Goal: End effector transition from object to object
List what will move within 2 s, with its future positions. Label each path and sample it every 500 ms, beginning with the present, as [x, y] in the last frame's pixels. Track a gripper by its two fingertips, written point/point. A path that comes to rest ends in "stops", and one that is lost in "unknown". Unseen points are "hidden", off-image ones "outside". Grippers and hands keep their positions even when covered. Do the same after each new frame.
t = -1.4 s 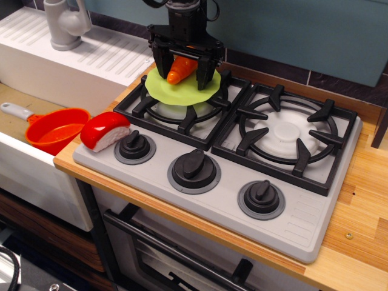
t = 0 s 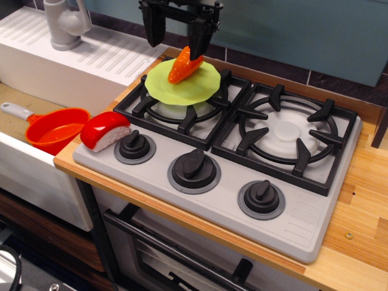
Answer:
red and white toy sushi: [105, 131] [105, 131] [103, 131] [99, 130] [96, 129]
black robot gripper: [155, 46]/[195, 59] [124, 74]/[161, 90] [97, 103]/[131, 120] [86, 120]/[120, 135] [82, 126]/[116, 141]

